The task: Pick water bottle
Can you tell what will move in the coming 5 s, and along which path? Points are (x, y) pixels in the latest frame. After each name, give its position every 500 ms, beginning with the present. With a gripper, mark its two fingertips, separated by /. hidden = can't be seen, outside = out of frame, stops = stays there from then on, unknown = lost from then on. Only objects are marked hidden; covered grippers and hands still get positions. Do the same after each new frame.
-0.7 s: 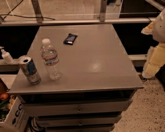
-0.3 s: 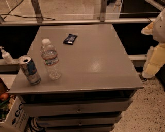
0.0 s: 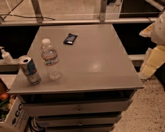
robot gripper: (142, 77)/(140, 34) (127, 75)/(129, 35) (118, 74)/(121, 35) (110, 74)/(115, 35) (100, 77)/(105, 38) (86, 78)/(91, 41) (76, 79)/(82, 42) (68, 78)/(75, 42) (62, 79)/(69, 43) (56, 79)/(64, 44) (50, 77)/(59, 46)

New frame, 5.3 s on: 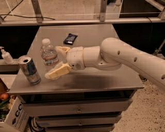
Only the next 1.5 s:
clear plastic water bottle: (51, 60) (51, 59) (52, 57) (57, 47)
robot gripper: (47, 76)/(55, 48) (46, 70)/(52, 52) (48, 66)/(52, 52) (52, 55)/(57, 43)

